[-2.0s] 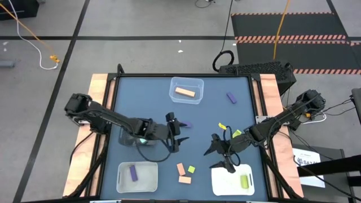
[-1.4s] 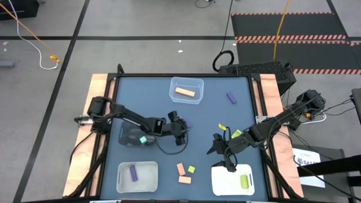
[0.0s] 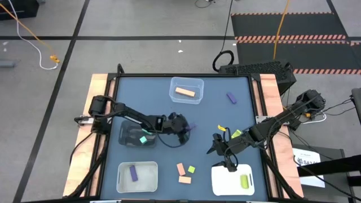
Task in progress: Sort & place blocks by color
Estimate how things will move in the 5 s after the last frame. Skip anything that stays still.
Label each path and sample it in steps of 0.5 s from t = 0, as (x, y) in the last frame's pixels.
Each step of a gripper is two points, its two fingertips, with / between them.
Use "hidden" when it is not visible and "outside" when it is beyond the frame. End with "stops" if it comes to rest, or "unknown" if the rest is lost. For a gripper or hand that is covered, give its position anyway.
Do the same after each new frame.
purple rectangular block: (190, 127) (188, 104) (187, 112) (181, 131) (158, 162) (139, 176) hidden (146, 177) stops
robot's left gripper: (188, 126)/(190, 129) (189, 100)/(191, 104) (185, 99)/(188, 103) (183, 133)/(184, 137) (156, 166)/(157, 169) (132, 180)/(135, 182) (127, 175)/(134, 178) (135, 174)/(144, 177) (167, 158)/(172, 159) (174, 134)/(179, 138) (177, 126)/(181, 131)
robot's right gripper: (212, 166)/(207, 155) (206, 157)/(204, 145) (202, 148)/(202, 137) (202, 149)/(202, 137) (202, 149)/(202, 137) (203, 147)/(204, 135) (206, 139)/(207, 128) (222, 110)/(229, 103) (228, 100)/(236, 96) (228, 101)/(236, 97) (230, 101)/(232, 100)

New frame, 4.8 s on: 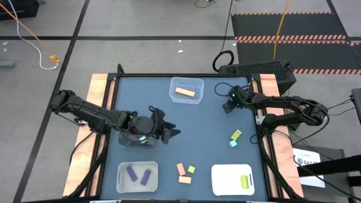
purple arch block: hidden hidden (210, 99) (204, 124) (199, 131) (196, 130) (196, 126) (196, 124) (191, 144) (165, 163) (144, 178)
robot's left gripper: (177, 126)/(181, 132) (176, 124)/(181, 131) (184, 122)/(189, 130) (195, 121)/(198, 133) (198, 126)/(200, 138) (199, 125)/(200, 129) (199, 123)/(200, 127) (197, 115)/(198, 120) (196, 145)/(196, 149) (178, 151)/(178, 155) (143, 177)/(147, 178)
robot's right gripper: (228, 102)/(233, 99) (229, 97)/(231, 96) (210, 103)/(211, 101) (205, 130)/(204, 128) (200, 134)/(200, 131) (198, 134)/(197, 131) (201, 135)/(199, 126) (209, 133)/(209, 126) (210, 135)/(210, 128) (208, 133)/(207, 126) (208, 133)/(207, 126)

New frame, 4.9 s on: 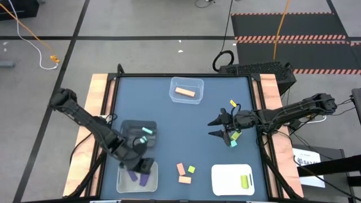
purple arch block: (144, 178) (144, 180) (148, 182) stops
lime green arch block: (236, 135) (236, 135) (236, 135) hidden hidden hidden hidden hidden hidden (202, 114) (209, 146)
robot's left gripper: (147, 173)/(150, 174) (138, 176)/(143, 178) (139, 175)/(144, 176) (161, 147)/(164, 149) (170, 131)/(172, 135) (170, 127)/(172, 131) (170, 127)/(172, 131) (170, 126)/(172, 130) (171, 120)/(173, 124) (174, 121)/(176, 125) (174, 121)/(176, 125)
robot's right gripper: (208, 133)/(207, 126) (208, 134)/(207, 127) (215, 131)/(215, 123) (229, 129)/(231, 123) (230, 134)/(233, 129) (232, 140)/(235, 135) (234, 138)/(234, 137) (226, 135)/(226, 135) (203, 117)/(203, 117) (204, 120)/(204, 120) (210, 148)/(210, 148)

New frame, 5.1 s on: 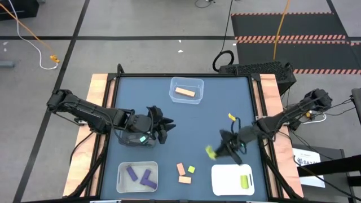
lime green arch block: (211, 152) (221, 165) (230, 178) (232, 182) stops
teal cube: hidden hidden (234, 144) hidden hidden hidden hidden hidden (204, 130) (202, 118) (199, 121)
robot's left gripper: (174, 121)/(176, 125) (173, 121)/(175, 126) (173, 121)/(175, 126) (173, 122)/(175, 126) (173, 122)/(175, 126) (173, 121)/(175, 126) (173, 121)/(175, 126) (173, 121)/(175, 126) (173, 121)/(175, 126) (175, 115)/(178, 119) (184, 116)/(188, 122)
robot's right gripper: (214, 156)/(214, 156) (233, 174)/(233, 174) (240, 181)/(238, 177) (226, 174)/(222, 168) (224, 151)/(224, 146) (229, 146)/(231, 137) (231, 147)/(234, 138) (230, 143)/(231, 140) (208, 136)/(208, 133) (199, 118)/(200, 114) (199, 128)/(199, 124)

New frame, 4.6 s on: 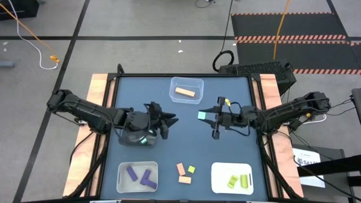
teal cube: (202, 116) (199, 122) (196, 128) (194, 129) (195, 129) (193, 126) (163, 125) hidden hidden hidden hidden
robot's left gripper: (176, 115)/(178, 119) (187, 118)/(190, 124) (194, 125)/(196, 131) (195, 127)/(196, 131) (195, 128)/(196, 131) (194, 124)/(195, 128) (162, 125)/(166, 127) (141, 127)/(146, 128) (142, 128)/(149, 131) (146, 129)/(152, 132) (147, 130)/(153, 133)
robot's right gripper: (199, 118)/(200, 114) (198, 130)/(198, 125) (193, 131)/(193, 126) (192, 131)/(192, 126) (191, 130)/(192, 120) (198, 136)/(198, 126) (200, 146)/(199, 136) (197, 148)/(195, 138) (191, 158)/(188, 148) (192, 166)/(188, 156) (187, 169)/(184, 158)

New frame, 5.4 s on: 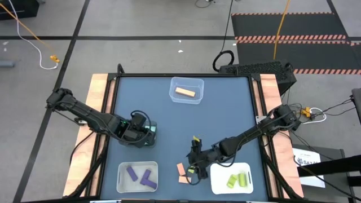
lime green cube: (191, 169) (191, 171) (191, 172) (192, 172) (192, 173) (193, 173) hidden (184, 131) (186, 119) (195, 132) hidden
robot's left gripper: (147, 129)/(153, 132) (147, 129)/(153, 132) (147, 129)/(153, 132) (147, 129)/(153, 132) (147, 129)/(153, 132) (147, 129)/(153, 132) (147, 129)/(153, 132) (156, 125)/(161, 129) (168, 123)/(172, 129) stops
robot's right gripper: (188, 167)/(186, 157) (188, 169)/(188, 159) (189, 172)/(189, 163) (190, 174)/(190, 164) (190, 177)/(190, 167) (190, 170)/(190, 165) (188, 160)/(188, 156) (182, 130)/(183, 126) (183, 116)/(184, 112) (197, 141)/(197, 136) (226, 178)/(226, 174)

